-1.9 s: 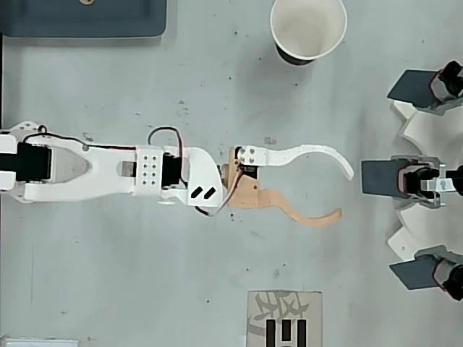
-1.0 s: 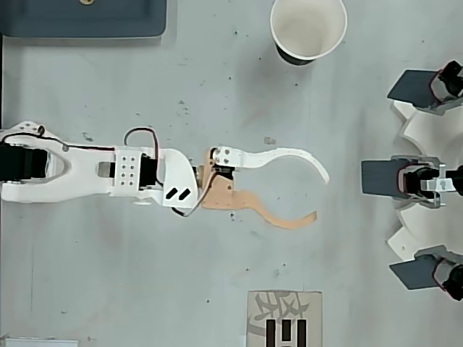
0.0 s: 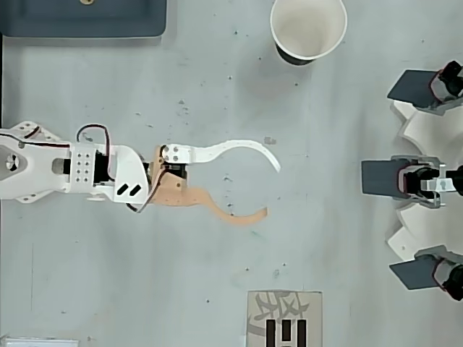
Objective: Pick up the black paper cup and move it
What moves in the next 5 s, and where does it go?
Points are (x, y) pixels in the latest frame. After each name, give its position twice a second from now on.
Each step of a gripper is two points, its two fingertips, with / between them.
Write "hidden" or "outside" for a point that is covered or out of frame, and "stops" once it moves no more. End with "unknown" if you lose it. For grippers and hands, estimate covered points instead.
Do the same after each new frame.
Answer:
gripper: (247, 185)/(248, 174) (230, 184)/(232, 157) (222, 173)/(223, 122) (222, 135)/(213, 80) (248, 100)/(232, 43) (276, 78)/(257, 23) (301, 62)/(281, 7) (314, 42)/outside (312, 35)/outside (318, 31)/outside (319, 31)/(309, 10)

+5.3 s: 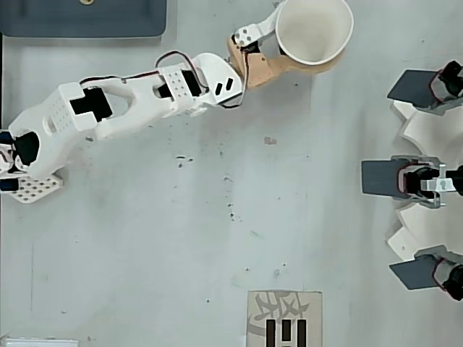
black paper cup with white interior: (313, 30) (312, 32) (296, 43) (279, 65) (261, 101) (242, 132) (244, 152) (261, 170) (292, 176) (302, 179) (302, 179)
gripper: (318, 32)/(313, 21) (314, 34)/(311, 26) (301, 38)/(298, 31) (283, 70)/(281, 63) (266, 107)/(264, 99) (248, 137)/(247, 129) (240, 159)/(240, 151) (264, 174)/(264, 165) (296, 179)/(296, 170) (303, 182)/(303, 173) (303, 182)/(304, 173)

